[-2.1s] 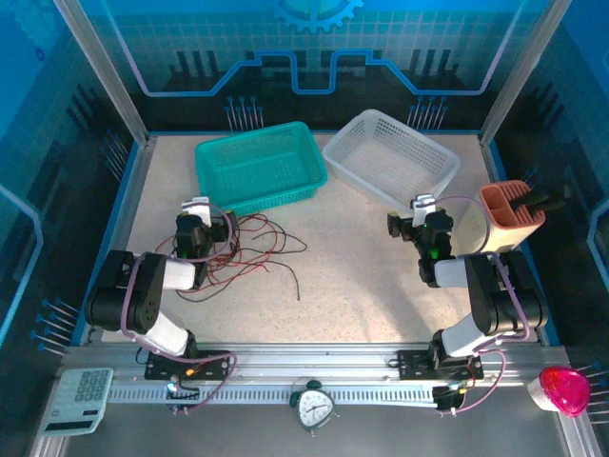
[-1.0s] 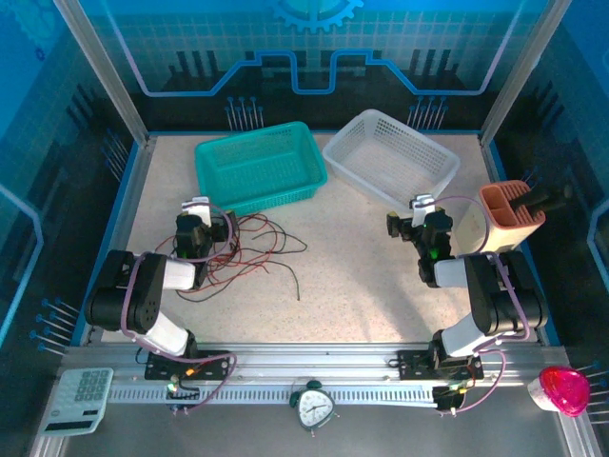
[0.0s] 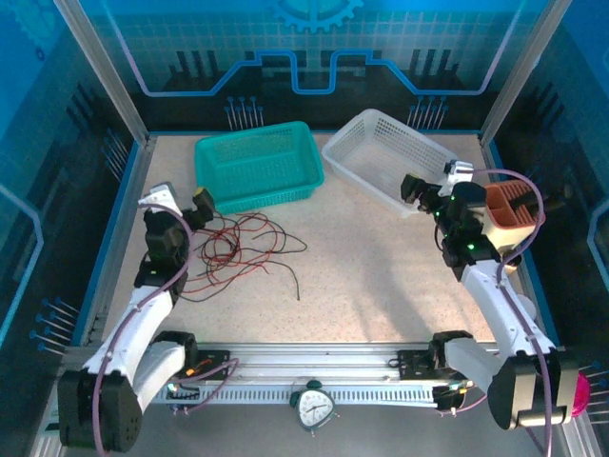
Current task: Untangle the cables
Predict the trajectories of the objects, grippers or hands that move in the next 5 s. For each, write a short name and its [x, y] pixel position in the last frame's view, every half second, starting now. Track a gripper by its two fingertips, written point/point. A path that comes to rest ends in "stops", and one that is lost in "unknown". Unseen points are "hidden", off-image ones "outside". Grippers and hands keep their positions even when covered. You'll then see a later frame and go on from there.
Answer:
green plastic basket: [259, 167] [259, 167] [259, 167] [264, 156] stops
white plastic basket: [390, 161] [390, 161] [390, 161] [398, 153] stops
black cable: [236, 278] [236, 278] [236, 278] [236, 278] [236, 278] [236, 278] [236, 278] [236, 278] [238, 273] [250, 248] [263, 219]
robot's left gripper: [165, 201]/[199, 190] [190, 194]/[219, 180] [224, 208]/[251, 195] [233, 192]/[259, 180] [216, 175]/[242, 161] [204, 186]/[233, 173] [219, 219]/[247, 206] [207, 216]/[235, 201] [206, 219]/[234, 203] [206, 218]/[235, 203] [210, 206]/[238, 193]
robot's right gripper: [411, 176]/[445, 183] [354, 190]/[385, 189] [332, 206]/[359, 206] [360, 189]/[387, 194] [350, 190]/[376, 193] [324, 234]/[347, 231] [299, 279]/[310, 274] [291, 283]/[302, 277] [297, 280]/[297, 280] [291, 229]/[292, 229] [300, 177]/[300, 176]

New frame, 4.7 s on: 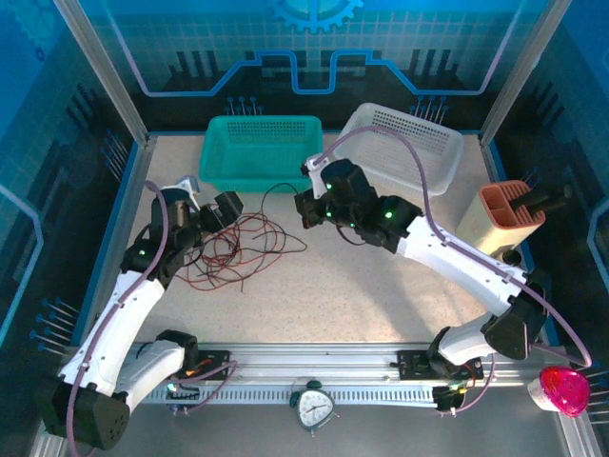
black cable: [254, 238] [269, 207] [309, 167] [313, 128] [361, 92] [397, 84] [402, 119] [397, 133] [391, 136] [388, 142] [389, 150]
robot's left gripper: [208, 214]/[236, 200] [213, 202]/[240, 190] [222, 189]/[248, 180] [244, 174]/[271, 167] [265, 165]/[293, 159] [283, 170]/[311, 165] [291, 173]/[320, 170] stops
robot's right gripper: [297, 199]/[298, 199] [306, 160]/[306, 160] [324, 118]/[324, 117] [355, 71]/[356, 71] [400, 21]/[401, 21] [443, 4]/[444, 5] [405, 87]/[406, 87] [398, 76]/[399, 76] [392, 104]/[393, 104] [400, 133]/[401, 133] [405, 153]/[406, 153]

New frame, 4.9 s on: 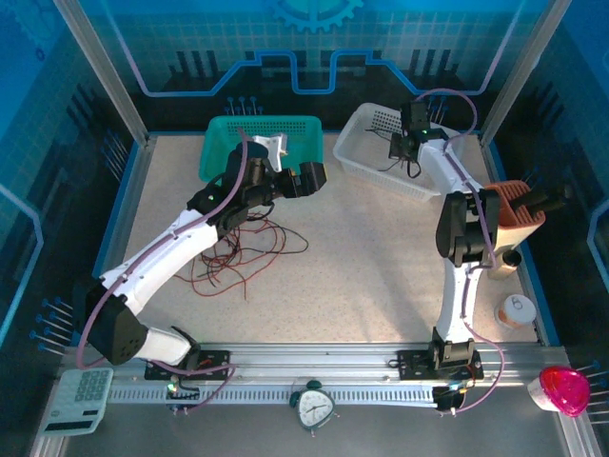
black cable: [390, 149] [386, 151] [383, 153] stops
robot's left gripper: [295, 174]/[324, 171] [293, 176]/[322, 173] [295, 178]/[324, 176] [298, 177]/[327, 175] [293, 177]/[323, 175] [265, 208]/[297, 205] [270, 227]/[292, 225] [272, 232]/[290, 231] [275, 232]/[291, 230] [280, 234]/[287, 234] [283, 231]/[283, 231]
robot's right gripper: [404, 151]/[404, 151] [416, 164]/[416, 164] [410, 169]/[434, 176] [377, 128]/[410, 128] [366, 91]/[403, 84] [338, 155]/[369, 149] [339, 208]/[366, 208] [343, 212]/[370, 212] stops

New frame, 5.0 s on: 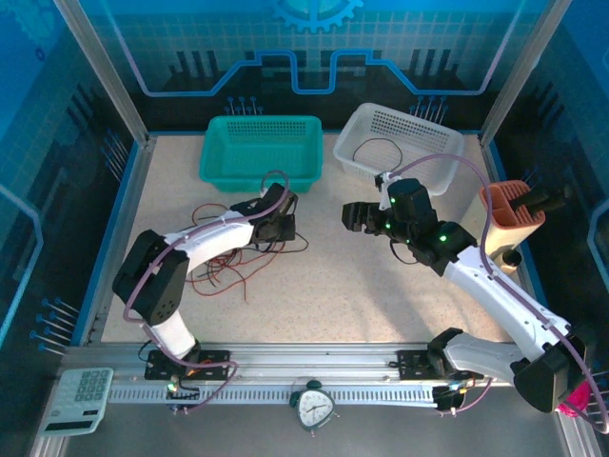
red cable: [239, 262] [252, 243] [266, 225] [289, 191] [291, 142] [262, 121] [248, 108] [257, 144] [256, 151] [255, 158] [254, 162]
robot's left gripper: [283, 231]/[283, 231] [287, 194]/[287, 194] [292, 167]/[292, 167] [293, 135]/[293, 135] [288, 72]/[288, 72] [248, 45]/[248, 45] [243, 41]/[243, 41] [256, 110]/[256, 110] [266, 144]/[266, 144] [256, 163]/[268, 164] [257, 153]/[279, 153]
robot's right gripper: [347, 210]/[374, 210] [337, 213]/[363, 211] [326, 213]/[351, 208] [307, 221]/[329, 211] [303, 217]/[325, 206] [307, 213]/[330, 202] [315, 208]/[339, 199] stops

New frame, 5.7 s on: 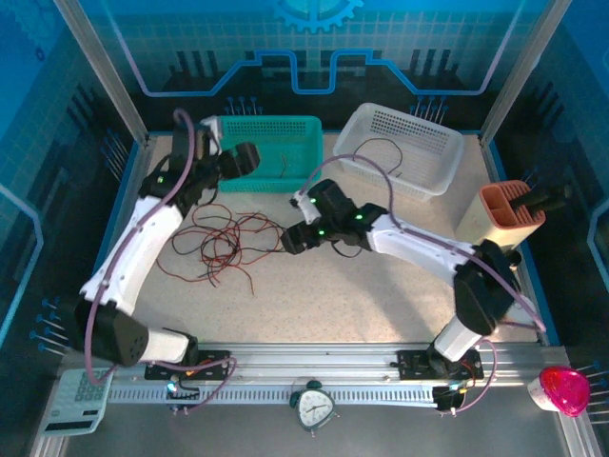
black cable: [253, 245] [253, 245] [253, 245] [253, 245] [254, 234] [263, 220] [274, 198] [288, 182] [307, 175] [326, 167] [330, 157]
black cable: [269, 244] [269, 244] [269, 244] [269, 244] [267, 242] [272, 251] [279, 264] [284, 272] stops
red cable: [231, 239] [231, 239] [231, 239] [231, 239] [237, 239] [246, 236] [261, 231] [274, 230] [284, 234] [295, 238] [306, 241]
robot's left gripper: [224, 161]/[252, 153] [192, 199]/[219, 180] [191, 200]/[217, 180] [192, 201]/[217, 181] [196, 205]/[221, 185] [200, 203]/[225, 184] [206, 202]/[230, 184] [217, 192]/[241, 177] [234, 200]/[259, 188] [246, 217]/[272, 205] [261, 204]/[286, 188]
robot's right gripper: [285, 242]/[305, 230] [260, 256]/[278, 242] [262, 255]/[277, 242] [270, 246]/[270, 246] [268, 203]/[269, 203] [268, 168]/[269, 168] [277, 117]/[278, 117] [300, 85]/[301, 85] [317, 76]/[318, 76] [340, 67]/[341, 67] [350, 67]/[351, 66]

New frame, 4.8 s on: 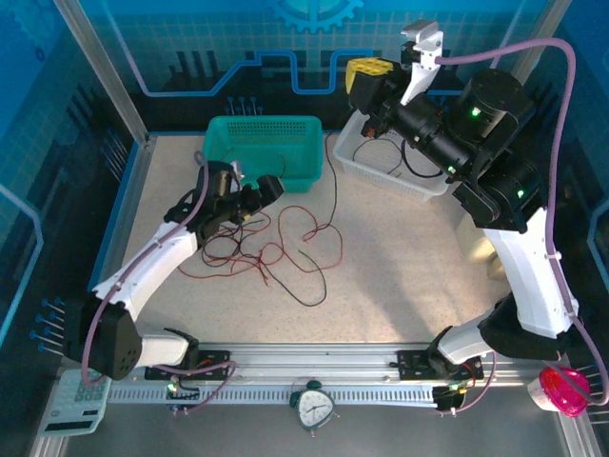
black cable: [337, 163] [323, 146] [365, 106] [383, 104] [378, 142] [386, 153] [392, 157] [395, 158] stops
robot's left gripper: [256, 205]/[280, 189] [262, 205]/[287, 190] [256, 204]/[282, 191] [256, 200]/[283, 187] [258, 200]/[285, 187] [263, 202]/[290, 190] [266, 200]/[293, 190] [262, 200]/[291, 191] [259, 217]/[290, 209] [253, 214]/[284, 205] [237, 212]/[264, 197]
robot's right gripper: [350, 66]/[351, 66] [360, 60]/[361, 59] [389, 16]/[391, 15] [399, 28]/[400, 28] [381, 100]/[382, 100] [392, 136]/[393, 136] [382, 153]/[399, 153] [373, 126]/[395, 127] [335, 210]/[357, 206] [333, 235]/[354, 230] [315, 247]/[334, 235]

